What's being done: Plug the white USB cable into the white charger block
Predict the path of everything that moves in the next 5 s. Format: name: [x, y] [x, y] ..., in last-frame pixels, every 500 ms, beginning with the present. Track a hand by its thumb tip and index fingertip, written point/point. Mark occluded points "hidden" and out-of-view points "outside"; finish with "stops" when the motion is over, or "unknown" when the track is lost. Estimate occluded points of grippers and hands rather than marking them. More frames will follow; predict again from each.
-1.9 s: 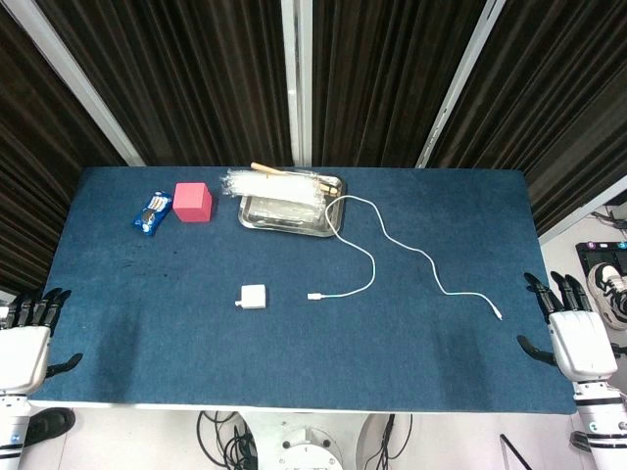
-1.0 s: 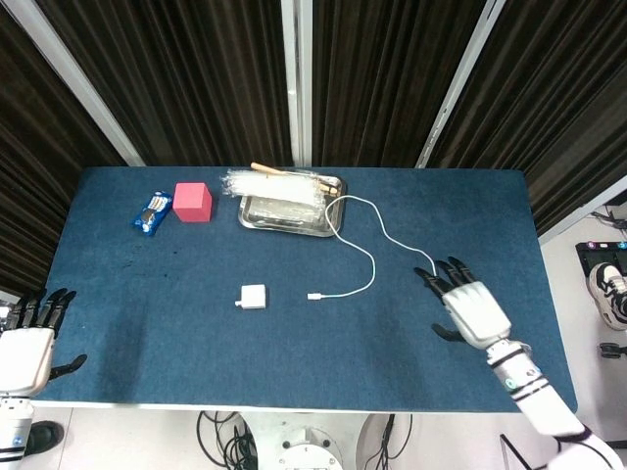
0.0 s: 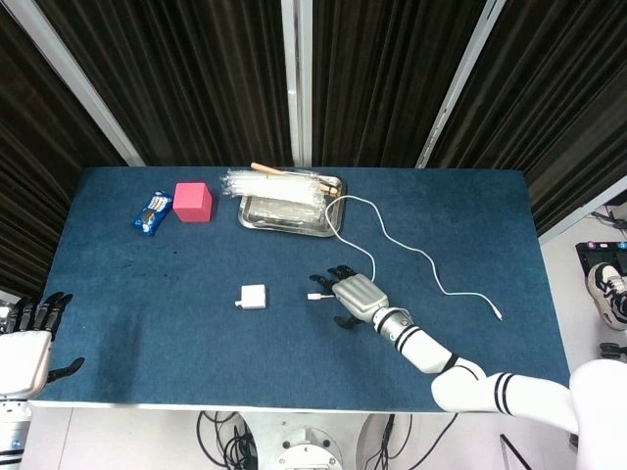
left robot hand: [83, 359]/[72, 295] [89, 356]/[78, 293] [93, 355]/[83, 291] [89, 359]/[79, 296] [90, 358]/[80, 296] [91, 358]/[80, 295] [91, 358]/[80, 295] [90, 359]/[79, 295] [95, 354]/[89, 290] [134, 338]/[147, 276] [200, 324]/[220, 272]
right robot hand: [334, 318]/[311, 277] [366, 344]/[340, 302] [392, 339]/[366, 309] [378, 335]/[367, 324] [376, 338]/[363, 328] [376, 338]/[363, 326] [375, 337]/[361, 325] [374, 337]/[361, 326] [375, 331]/[362, 319] [380, 317]/[369, 304] [393, 286]/[384, 272]

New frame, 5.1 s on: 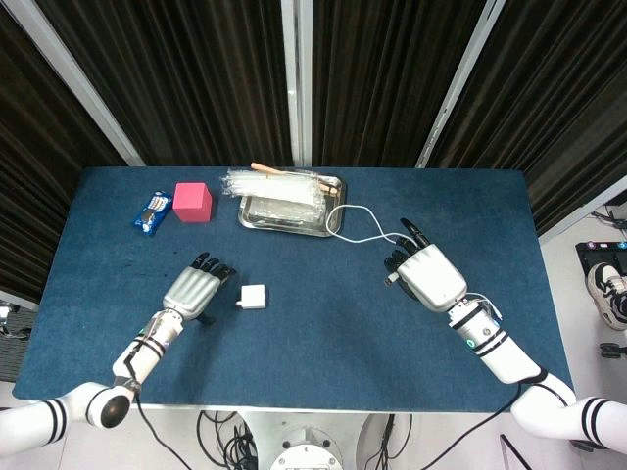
white charger block: [253, 297] [253, 297] [255, 300] [255, 300] [257, 298] [260, 291] [266, 282] [275, 279] [282, 279] stops
white USB cable: [398, 241] [400, 242] [401, 243] [401, 243] [400, 243] [396, 242] [390, 239] [387, 236] stops
left robot hand: [214, 321]/[235, 271] [233, 318]/[252, 277] [244, 322]/[264, 281] [246, 317]/[264, 279] [251, 313]/[266, 277] [257, 305]/[265, 271] [266, 297]/[267, 264] [273, 295]/[274, 261] [278, 296]/[282, 261] [282, 297]/[287, 261] [282, 296]/[288, 260]
right robot hand: [396, 280]/[387, 265] [404, 283]/[396, 269] [409, 284]/[402, 270] [411, 284]/[403, 270] [410, 285]/[403, 271] [387, 287]/[379, 273] [345, 286]/[337, 271] [317, 280]/[310, 265] [309, 278]/[303, 263] stops

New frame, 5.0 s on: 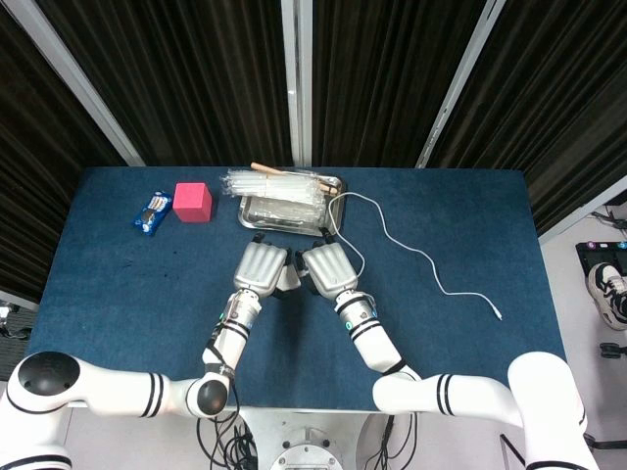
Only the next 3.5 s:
white charger block: [287, 278] [285, 279] [285, 280] [287, 280] [287, 280] [282, 281] [263, 282] [243, 284]
left robot hand: [282, 296]/[288, 260] [281, 296]/[287, 261] [281, 296]/[287, 262] [283, 296]/[288, 262] [283, 296]/[289, 262] [280, 298]/[285, 263] [261, 296]/[262, 260] [227, 291]/[234, 249]
right robot hand: [306, 279]/[299, 264] [305, 281]/[299, 267] [305, 283]/[299, 269] [311, 283]/[305, 266] [312, 284]/[306, 265] [315, 282]/[308, 257] [350, 274]/[340, 227] [404, 270]/[394, 218]

